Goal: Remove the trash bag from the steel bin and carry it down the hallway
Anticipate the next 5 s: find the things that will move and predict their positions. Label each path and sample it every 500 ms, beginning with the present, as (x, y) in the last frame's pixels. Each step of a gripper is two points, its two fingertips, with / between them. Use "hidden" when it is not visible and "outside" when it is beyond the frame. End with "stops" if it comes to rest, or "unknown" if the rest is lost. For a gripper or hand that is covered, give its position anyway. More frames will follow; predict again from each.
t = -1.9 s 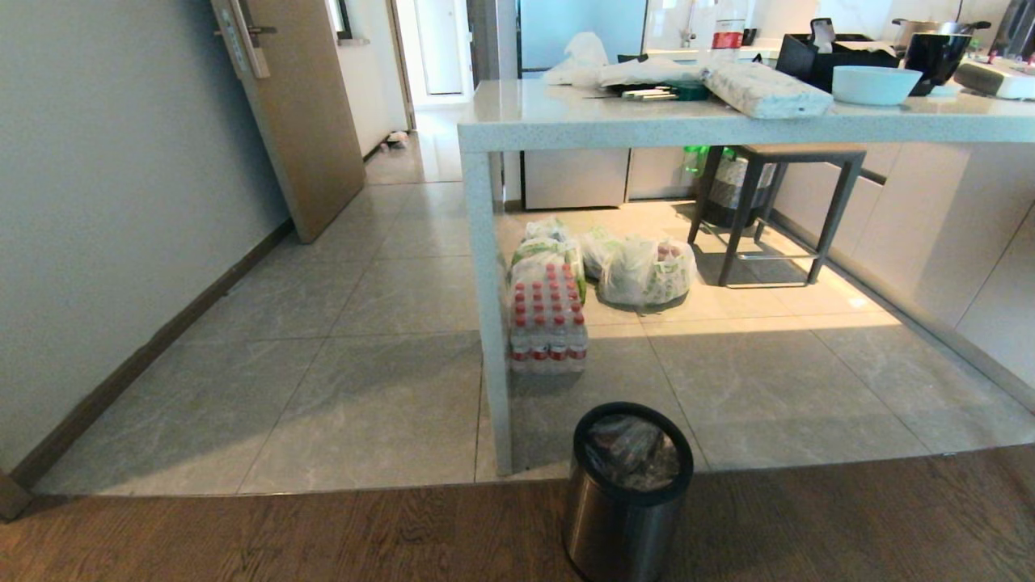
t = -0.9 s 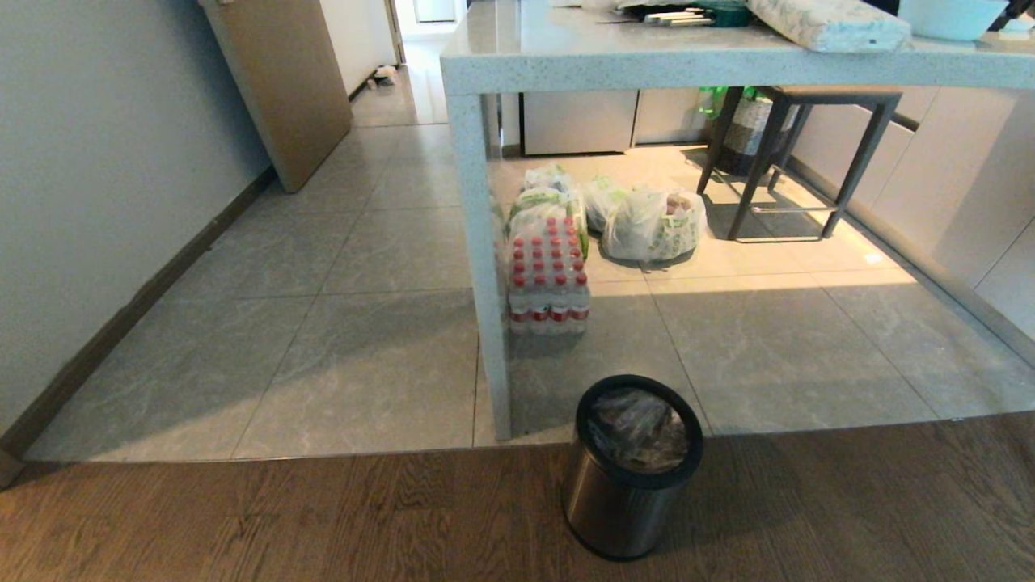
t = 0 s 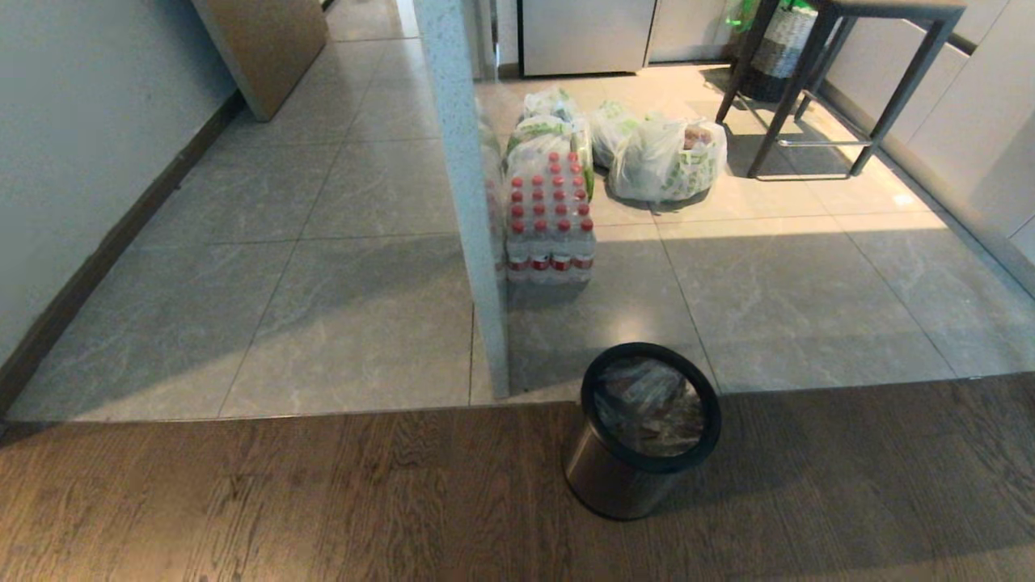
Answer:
steel bin outer shell with black rim: (642, 430) (649, 411) (657, 398) (657, 398) (657, 398) (657, 398) (657, 398) (657, 398) (657, 398) (656, 394) (655, 385)
clear plastic trash bag: (645, 411) (652, 396) (657, 386) stops
robot's right gripper: outside outside outside outside (865, 424)/(871, 421) (659, 436)/(680, 405) (617, 458)/(642, 412) (595, 438)/(624, 387) (590, 458)/(619, 406) (591, 442)/(606, 415) (598, 427)/(606, 413)

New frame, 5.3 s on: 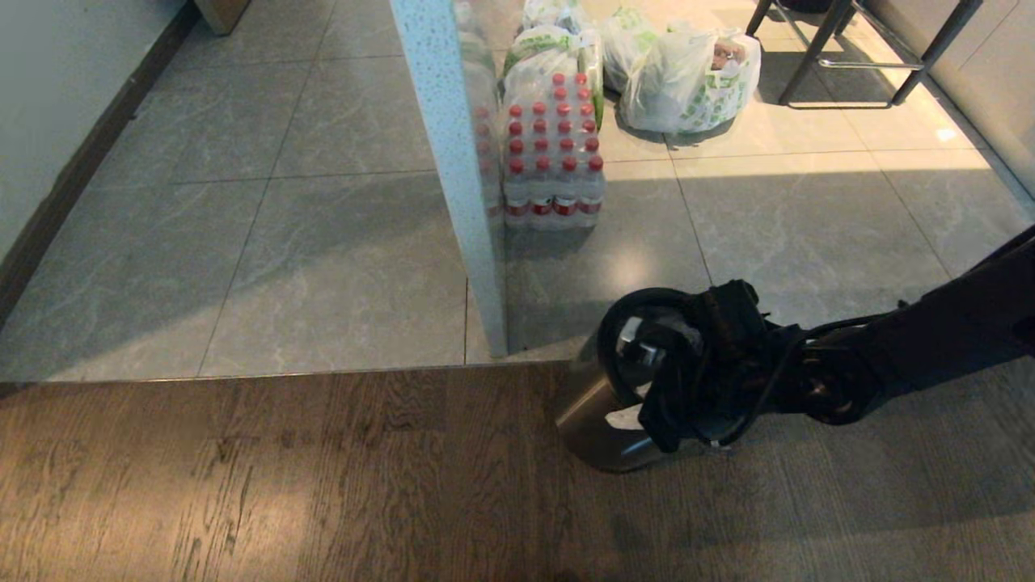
steel bin outer shell with black rim: (655, 380) (663, 369) (713, 344) (767, 317) (821, 291) (872, 294) (904, 314) (901, 323) (876, 322) (859, 325) (855, 328)
robot's right gripper: (606, 422)/(613, 407) (626, 410)/(632, 394) (674, 395)/(679, 377) (760, 350)/(764, 328) (853, 261)/(859, 239) (897, 238)/(910, 224) (909, 261)/(923, 255) (904, 253)/(916, 248) (892, 275)/(904, 272) (886, 300)/(916, 292) (888, 300)/(922, 296)

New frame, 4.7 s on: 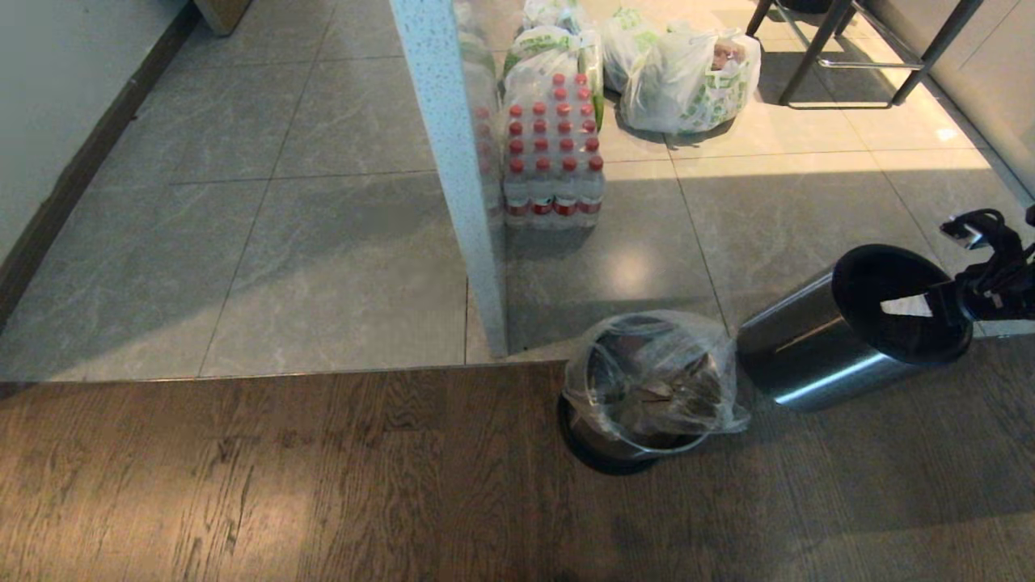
robot's right gripper: (882, 305)/(918, 296) (884, 306)/(908, 304) (823, 354)/(824, 354) (737, 349)/(758, 345) (726, 350)/(759, 351) (715, 323)/(746, 350) (706, 317)/(731, 347) (682, 318)/(708, 345) (693, 322)/(699, 328) (702, 324)/(703, 325) (689, 394)/(690, 394)

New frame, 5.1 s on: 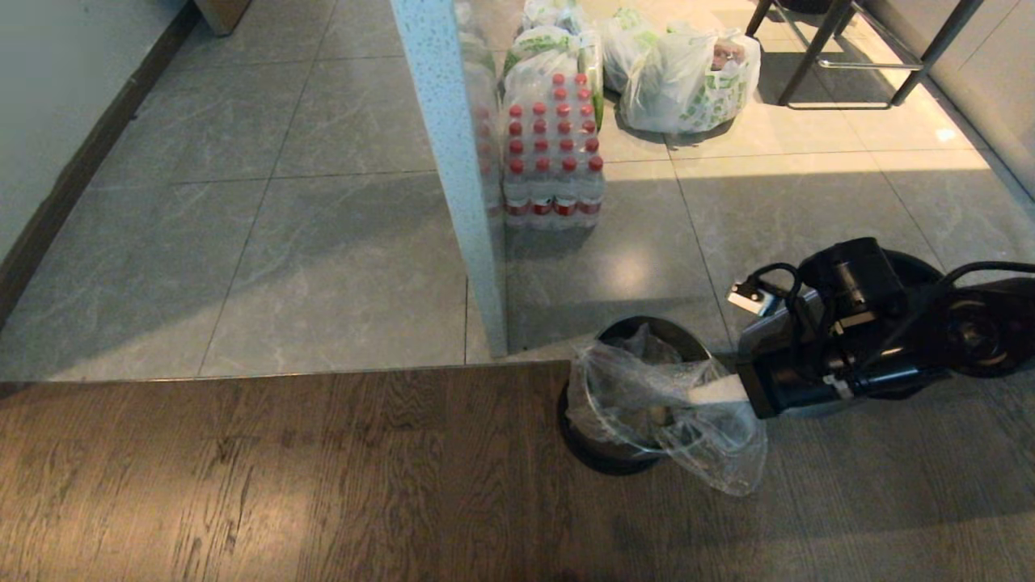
robot's right gripper: (688, 398)/(689, 398) (685, 409)/(686, 408) (672, 411)/(692, 388) (717, 423)/(746, 377) (712, 422)/(733, 356) (660, 423)/(686, 372) (645, 433)/(656, 416) (631, 438)/(632, 437) (603, 437)/(626, 413) (592, 430)/(625, 400) (591, 432)/(626, 404)

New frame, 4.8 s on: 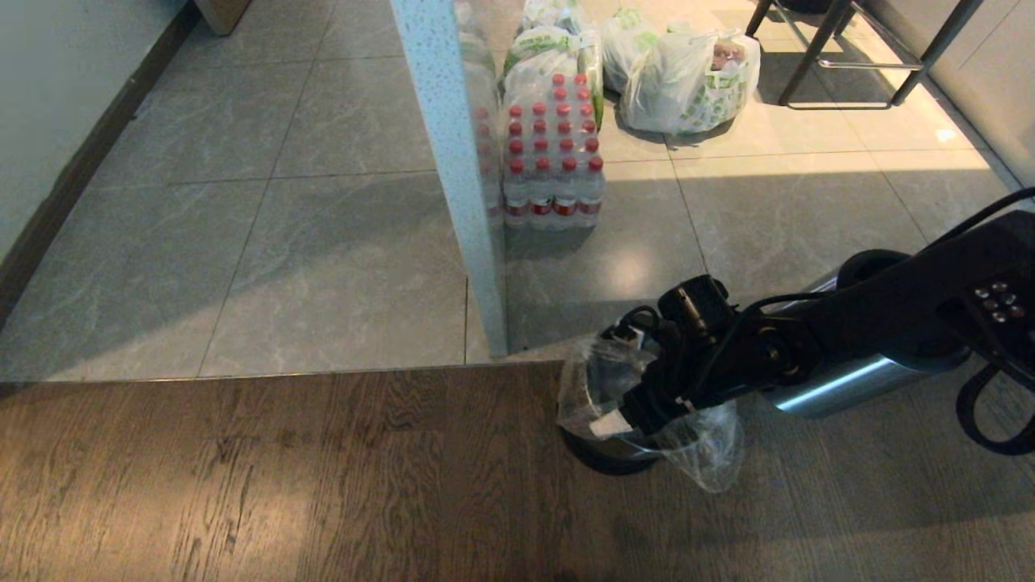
robot's right gripper: (590, 433)/(628, 402) (597, 424)/(617, 407) (607, 415)/(608, 414) (625, 398)/(626, 398) (654, 381)/(656, 380) (679, 353)/(680, 353) (676, 348)/(701, 330) (662, 341)/(697, 317) (650, 388)/(688, 362) (626, 413)/(664, 381) (601, 417)/(639, 381)

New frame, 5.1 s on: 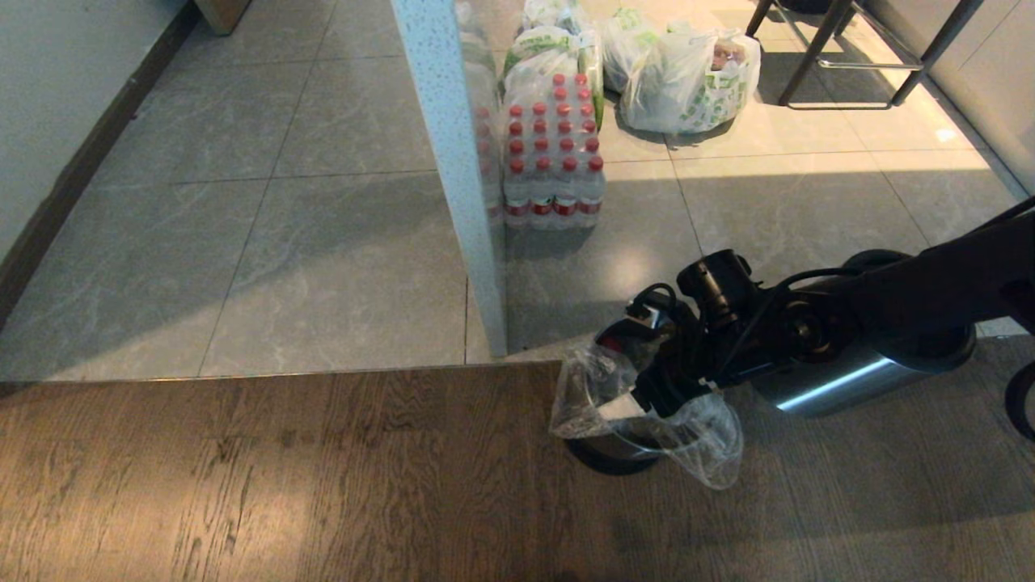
clear plastic trash bag: (647, 409) (646, 409) (646, 409) (644, 408) (646, 409) (648, 409) (649, 409) (651, 408) (653, 407) (666, 392) (679, 376)
robot's right gripper: (598, 416)/(636, 381) (600, 421)/(633, 378) (603, 430)/(633, 382) (598, 423)/(627, 376) (606, 416)/(634, 370) (605, 417)/(633, 372) (601, 417)/(628, 374) (599, 420)/(627, 378) (605, 412)/(621, 388) (618, 390)/(619, 389) (639, 361)/(640, 360)

